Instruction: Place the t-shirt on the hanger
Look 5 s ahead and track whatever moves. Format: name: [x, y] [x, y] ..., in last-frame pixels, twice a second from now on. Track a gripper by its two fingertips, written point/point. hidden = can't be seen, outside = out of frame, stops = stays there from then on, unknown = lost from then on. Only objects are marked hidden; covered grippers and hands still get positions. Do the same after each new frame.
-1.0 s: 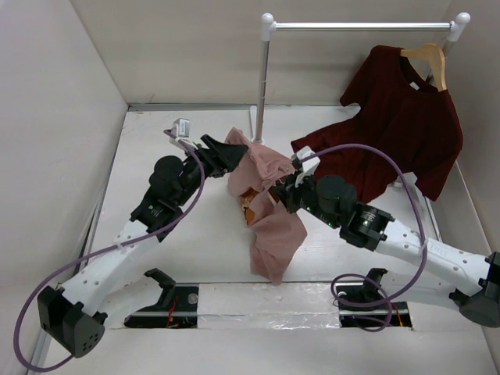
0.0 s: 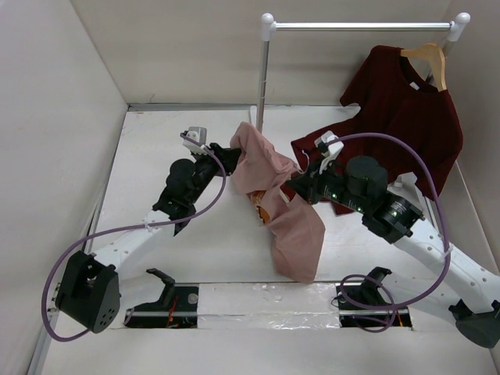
pink printed t-shirt: [279, 202] [282, 192] [285, 180] [297, 169] [320, 161] [340, 134] [343, 128] [347, 123] [349, 123] stops
cream hanger with metal hook: [285, 192] [293, 180] [302, 165] [317, 138] [349, 111] [372, 68] [380, 62] [387, 57] [387, 59] [387, 63] [387, 63]
robot's left gripper: [232, 148]/[237, 149] [209, 118]/[209, 118] [195, 107]/[195, 107] [202, 105]/[202, 105] [210, 137]/[213, 136] [201, 160]/[206, 160] [205, 168]/[211, 169] [204, 168]/[210, 169] [205, 168]/[211, 169] [203, 168]/[209, 169] [201, 168]/[210, 169]
robot's right gripper: [287, 180]/[287, 179] [291, 182]/[291, 182] [306, 172]/[306, 171] [328, 125]/[328, 125] [355, 107]/[356, 107] [379, 62]/[379, 62] [387, 58]/[388, 59] [393, 53]/[393, 53] [395, 59]/[396, 59] [394, 56]/[424, 62] [374, 98]/[404, 96]

